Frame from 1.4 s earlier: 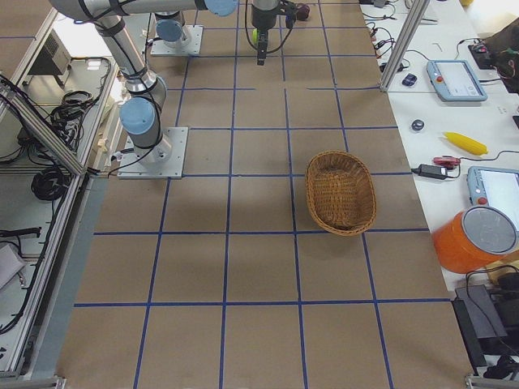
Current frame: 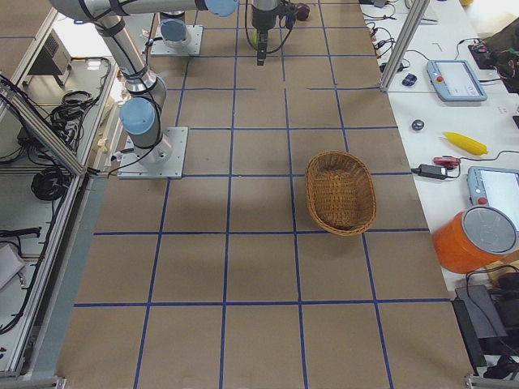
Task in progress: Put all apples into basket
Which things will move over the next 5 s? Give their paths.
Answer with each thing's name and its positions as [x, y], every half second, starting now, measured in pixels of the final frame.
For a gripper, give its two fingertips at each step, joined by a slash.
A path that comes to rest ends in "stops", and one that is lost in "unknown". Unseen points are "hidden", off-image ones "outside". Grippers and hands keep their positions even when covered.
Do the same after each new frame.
green apple: [259, 36] [269, 50] [278, 64] [282, 74] [281, 80] [281, 83] stops
robot's left gripper: [263, 33]/[261, 41] [274, 31]/[276, 39] [282, 53]/[287, 60] [279, 77]/[285, 84] [283, 65]/[289, 73] [278, 22]/[280, 32] outside/[265, 6] outside/[262, 6] [267, 8]/[262, 15] [267, 13]/[263, 20] [269, 12]/[266, 18]
robot's right gripper: [261, 48]/[260, 65] [261, 48]/[260, 65] [261, 48]/[260, 65] [264, 52]/[264, 69] [271, 52]/[271, 70] [283, 59]/[284, 76] [290, 57]/[293, 72] [286, 64]/[290, 79] [282, 70]/[286, 85] [281, 76]/[285, 91] [285, 83]/[289, 95]

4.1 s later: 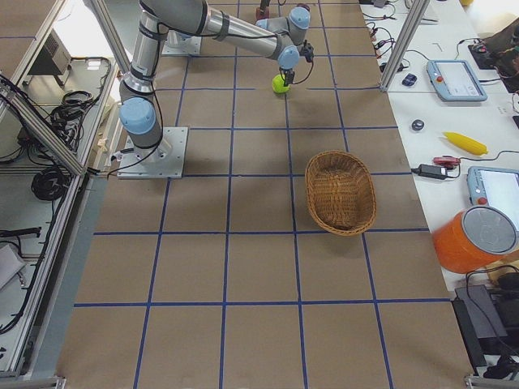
green apple: [281, 83] [282, 85] [286, 83] [298, 88] [313, 132] [327, 176] [339, 212] [336, 214] stops
red apple: [264, 12] [264, 12] [265, 14] [269, 23] [272, 44] [276, 65] [278, 82] [278, 82] hidden hidden [278, 82]
robot's left gripper: [267, 10]/[263, 18] [267, 14]/[263, 19] [270, 13]/[268, 19] [271, 27]/[272, 34] [276, 55]/[280, 62] [277, 73]/[281, 80] [280, 64]/[285, 73] [289, 29]/[292, 37] [298, 3]/[296, 13] outside/[298, 6] outside/[303, 7]
robot's right gripper: [281, 72]/[285, 87] [282, 79]/[286, 93] [288, 81]/[291, 93] [309, 80]/[311, 93] [331, 130]/[335, 146] [341, 187]/[347, 203] [342, 209]/[348, 225] [343, 205]/[350, 223] [338, 155]/[348, 172] [315, 76]/[319, 92] [296, 62]/[296, 75]

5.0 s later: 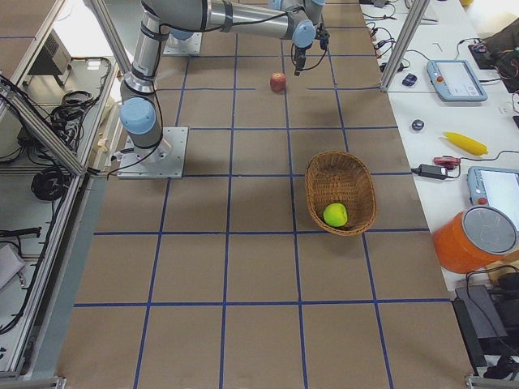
red apple: [278, 82] [278, 82] [278, 83] [277, 83] [297, 100] [317, 117] [333, 136] [332, 163] [332, 190] [333, 194] [333, 194]
dark purple-red apple: hidden hidden hidden [302, 11] hidden hidden hidden hidden [280, 82] stops
robot's left gripper: outside/[303, 6] [304, 6]/[301, 15] [303, 9]/[300, 16] [302, 10]/[301, 16] [297, 20]/[299, 27] [296, 43]/[300, 52] [282, 71]/[286, 80] [279, 74]/[285, 84] [282, 53]/[288, 62] [270, 9]/[272, 18] outside
robot's right gripper: [296, 61]/[297, 75] [290, 67]/[290, 80] [285, 72]/[284, 84] [277, 80]/[276, 91] [288, 75]/[287, 86] [322, 91]/[317, 103] [336, 135]/[335, 150] [337, 169]/[337, 185] [332, 185]/[332, 201] [332, 185]/[333, 204] [329, 141]/[330, 161]

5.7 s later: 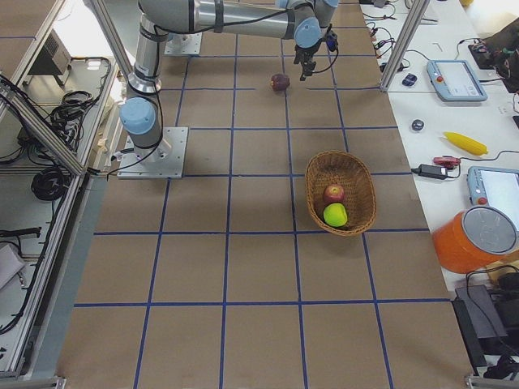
dark purple-red apple: [280, 82] [280, 82] [280, 83] [280, 83] [294, 95] [313, 112] [332, 129] [339, 152] [340, 165] [339, 167] [339, 169]
robot's right gripper: [296, 65]/[301, 80] [283, 64]/[289, 78] [279, 72]/[284, 85] [278, 77]/[284, 90] [282, 82]/[285, 92] [308, 83]/[309, 94] [337, 117]/[338, 129] [342, 150]/[344, 164] [340, 165]/[341, 179] [340, 163]/[342, 181] [332, 135]/[334, 154]

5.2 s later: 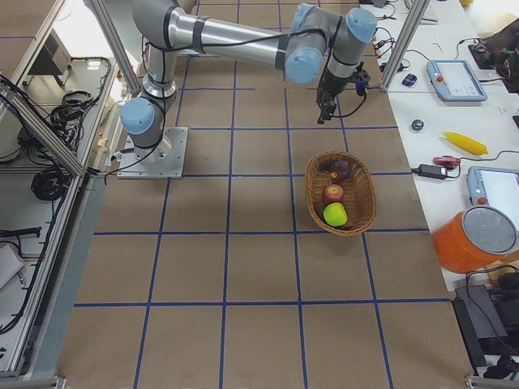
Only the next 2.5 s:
robot's right gripper: [319, 105]/[321, 125] [285, 71]/[282, 88] [270, 55]/[267, 71] [268, 57]/[265, 72] stops

